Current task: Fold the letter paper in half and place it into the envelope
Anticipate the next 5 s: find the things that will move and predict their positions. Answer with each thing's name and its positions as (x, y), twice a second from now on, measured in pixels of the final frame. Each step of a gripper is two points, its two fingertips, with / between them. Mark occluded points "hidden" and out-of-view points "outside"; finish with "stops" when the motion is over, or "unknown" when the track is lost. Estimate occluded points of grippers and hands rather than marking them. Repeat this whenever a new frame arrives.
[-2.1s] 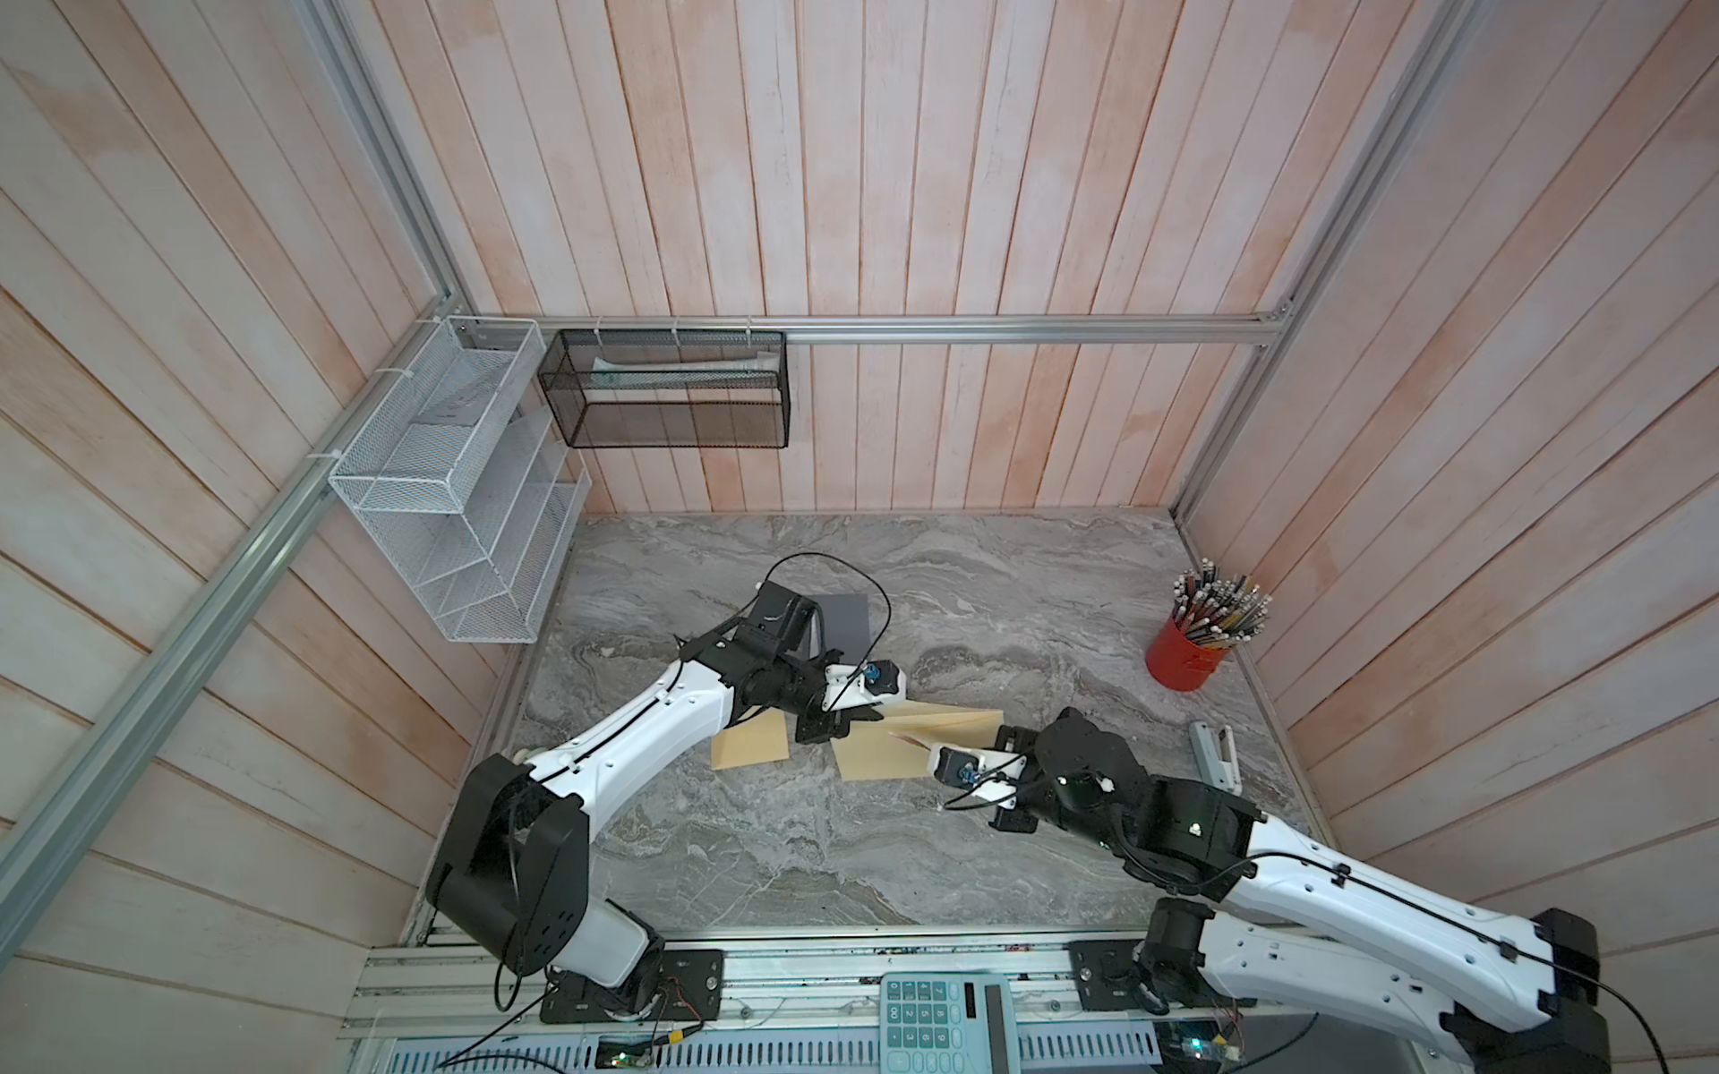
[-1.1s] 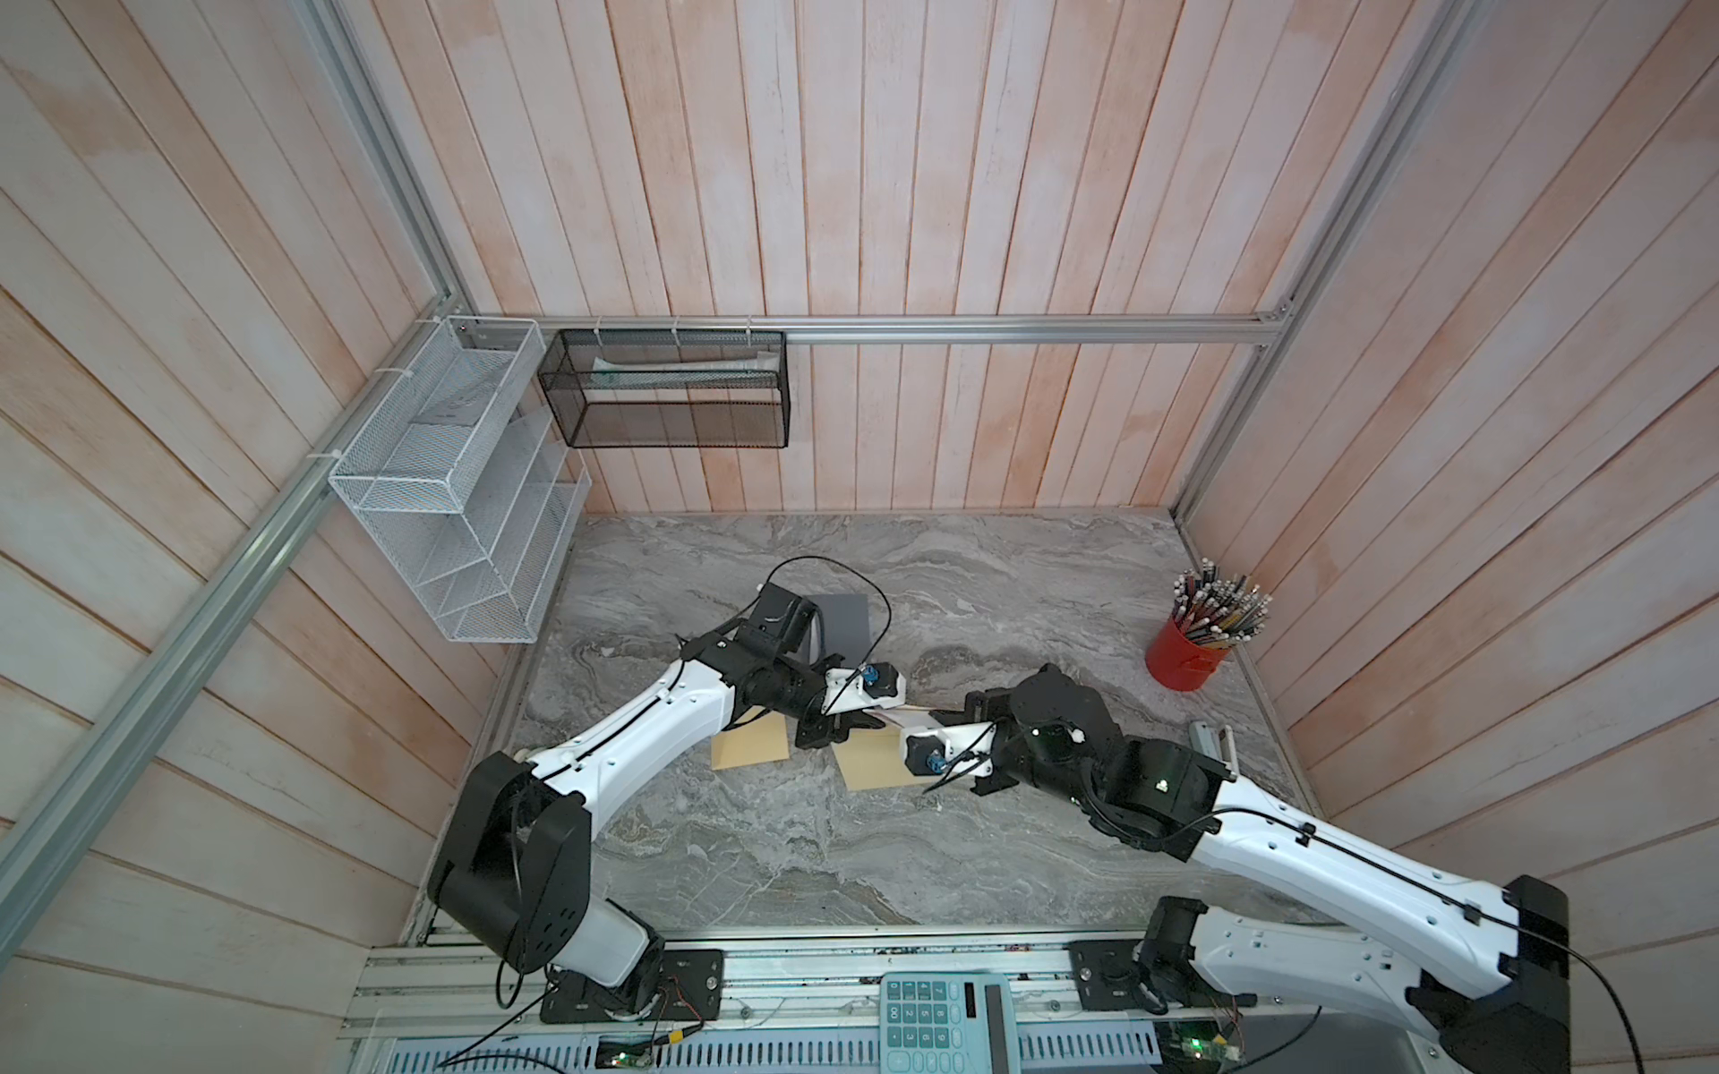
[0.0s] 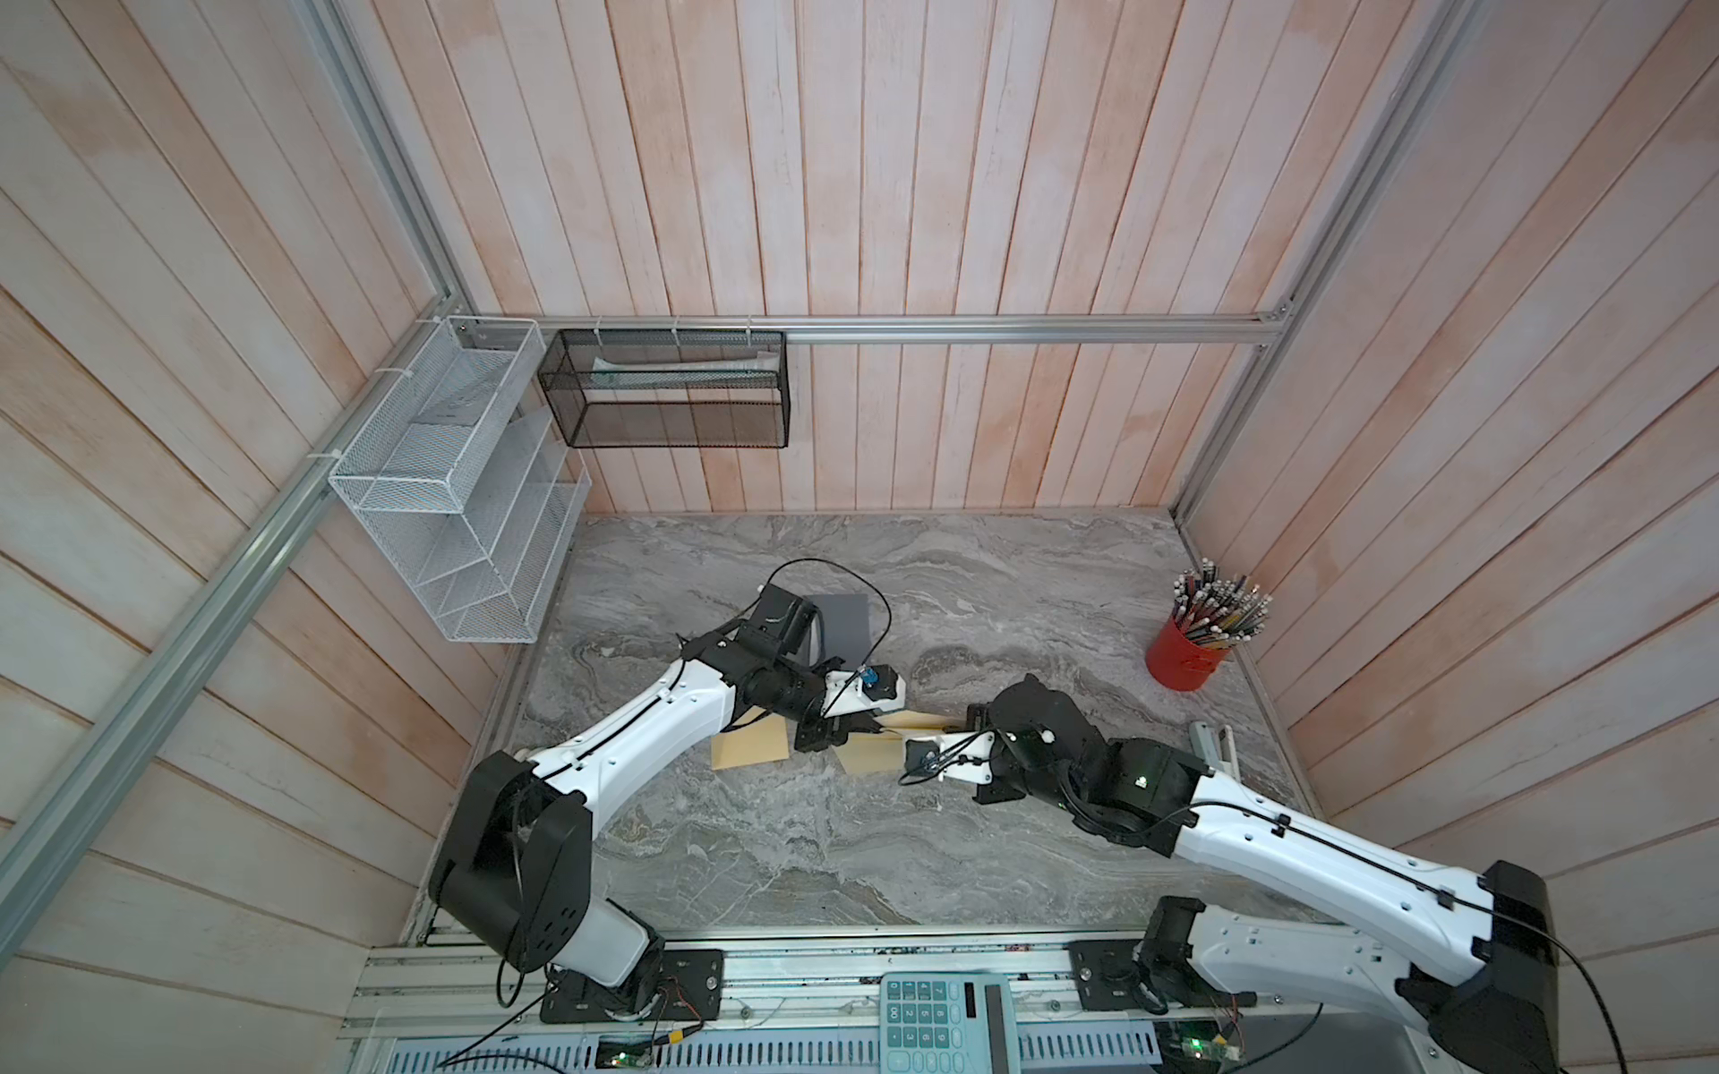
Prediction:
robot's right gripper: (948, 731)/(948, 729) (948, 741)/(951, 720) (954, 741)/(960, 714) (954, 736)/(954, 734) (949, 742)/(949, 740) (944, 744)/(945, 741) (937, 751)/(942, 729) (933, 779)/(940, 744) (913, 786)/(922, 743) (906, 779)/(916, 737) (900, 779)/(909, 737)

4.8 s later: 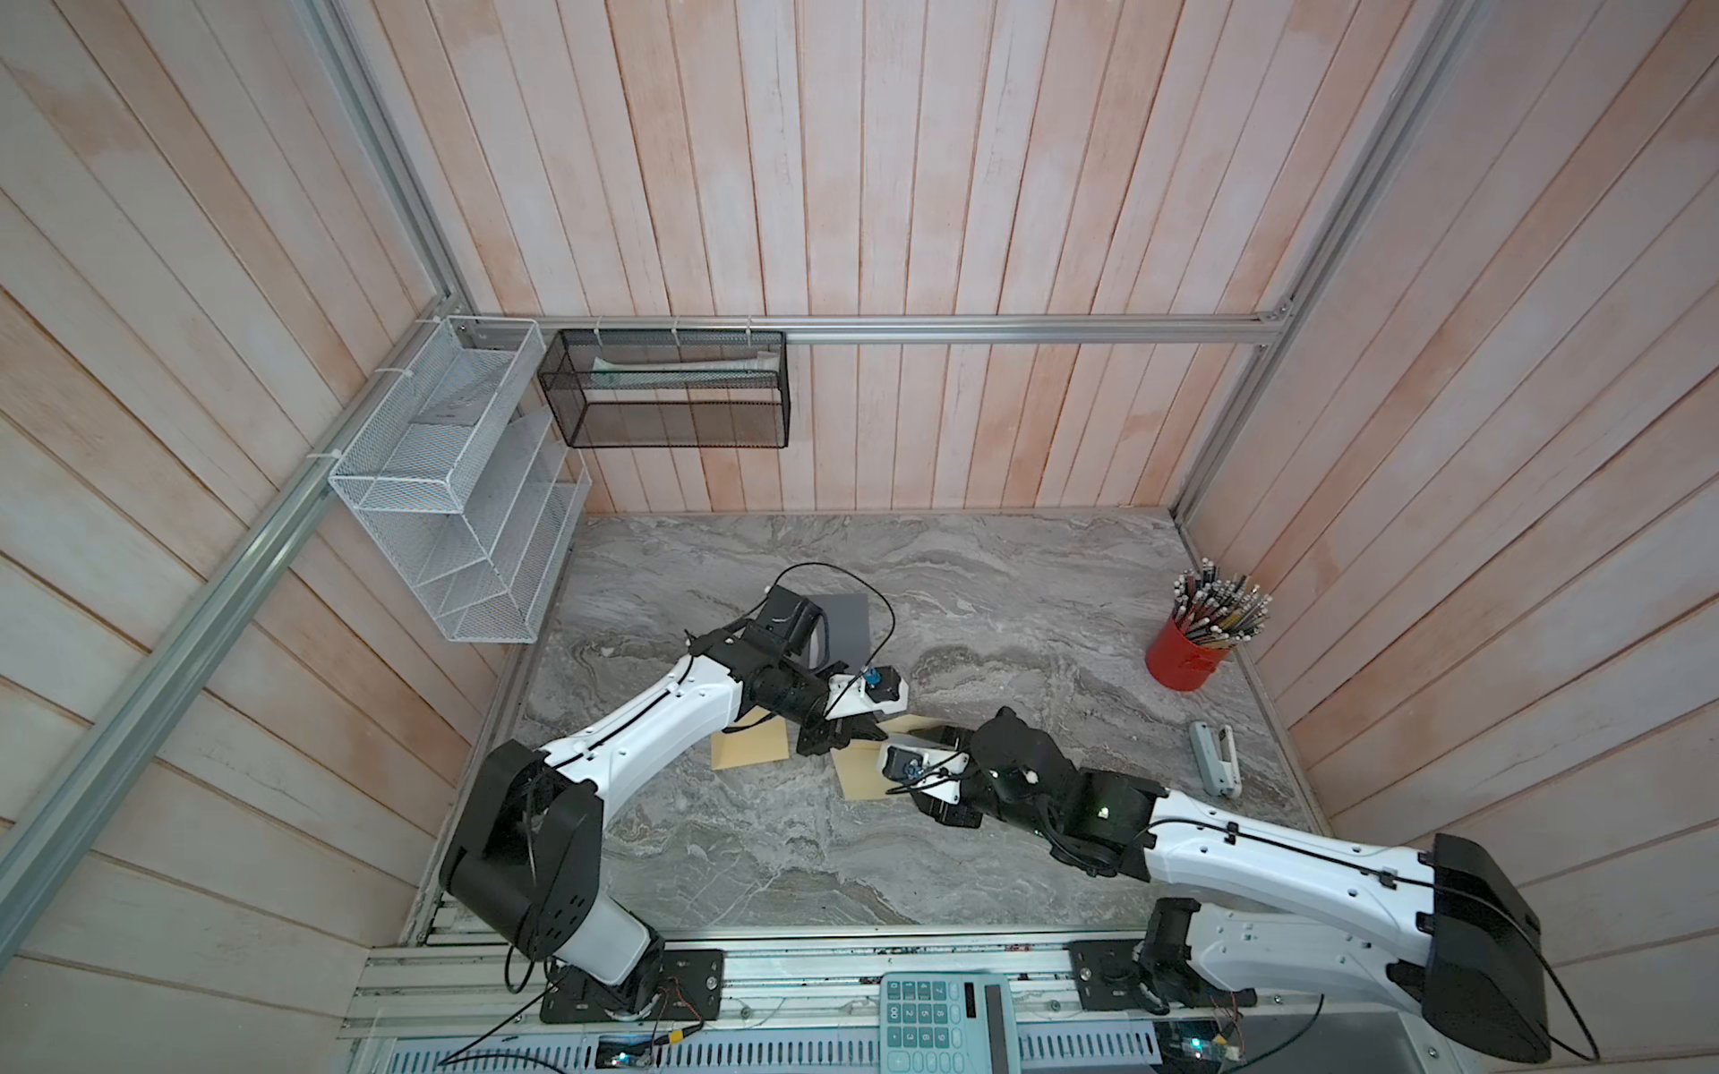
tan paper envelope: (908, 754) (908, 752) (910, 756) (913, 763) (921, 732) (928, 701) (940, 682) (945, 698) stops
robot's left gripper: (884, 738)/(884, 739) (884, 740)/(884, 740) (886, 740)/(885, 741) (887, 736)/(887, 737) (895, 695)/(895, 695) (918, 671)/(918, 671) (912, 685)/(912, 685) (903, 700)/(919, 696) (873, 682)/(876, 680) (894, 685)/(897, 685) (931, 711)/(933, 711)
robot's right gripper: (902, 776)/(912, 734) (897, 782)/(907, 740) (896, 783)/(909, 740) (932, 741)/(958, 693) (1035, 635)/(1061, 629) (1033, 655)/(1048, 656) (989, 691)/(996, 692) (976, 710)/(979, 711) (986, 721)/(987, 721) stops

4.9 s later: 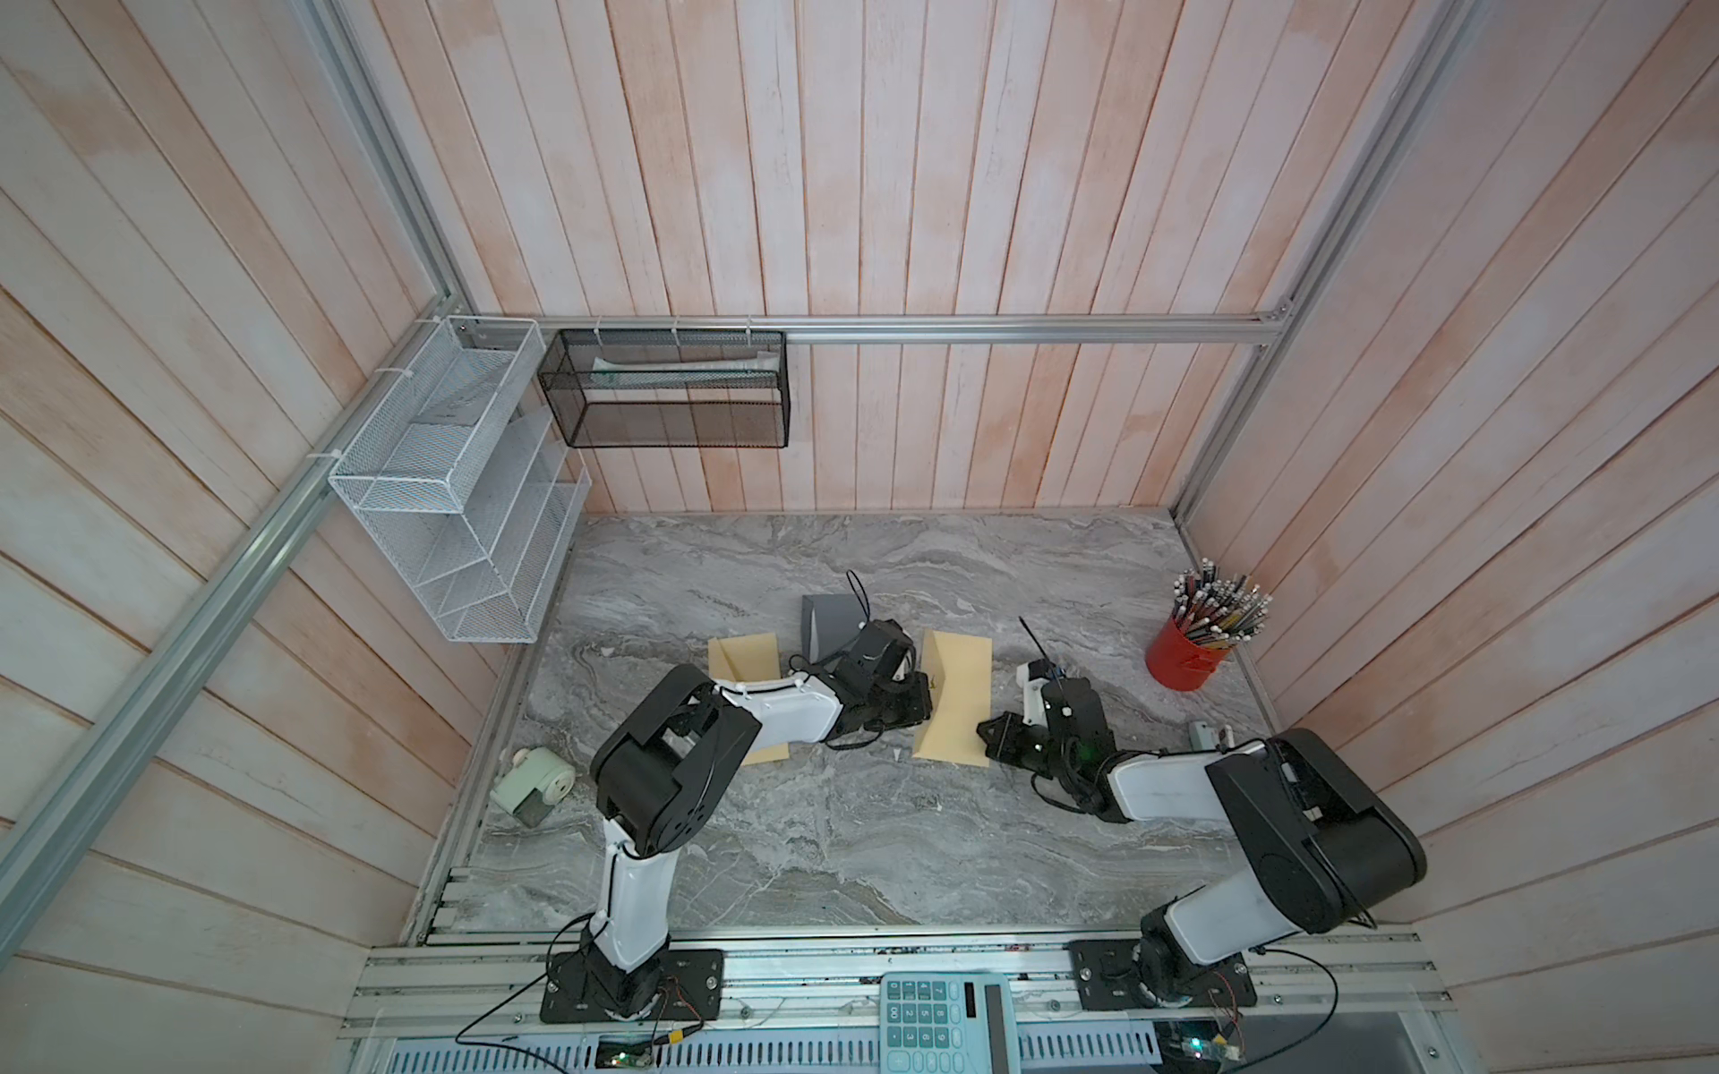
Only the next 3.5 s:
robot's left gripper: (929, 706)/(931, 706) (934, 716)/(935, 716) (934, 717)/(934, 717) (933, 719)/(933, 719) (926, 704)/(939, 702) (769, 632)/(820, 641) (619, 703)/(684, 691) (628, 669)/(693, 663)
robot's right gripper: (979, 729)/(980, 729) (971, 690)/(972, 690) (937, 690)/(938, 690) (935, 647)/(937, 648) (945, 594)/(970, 597) (1019, 660)/(1081, 658) (1082, 657)/(1153, 663) (1091, 658)/(1159, 662)

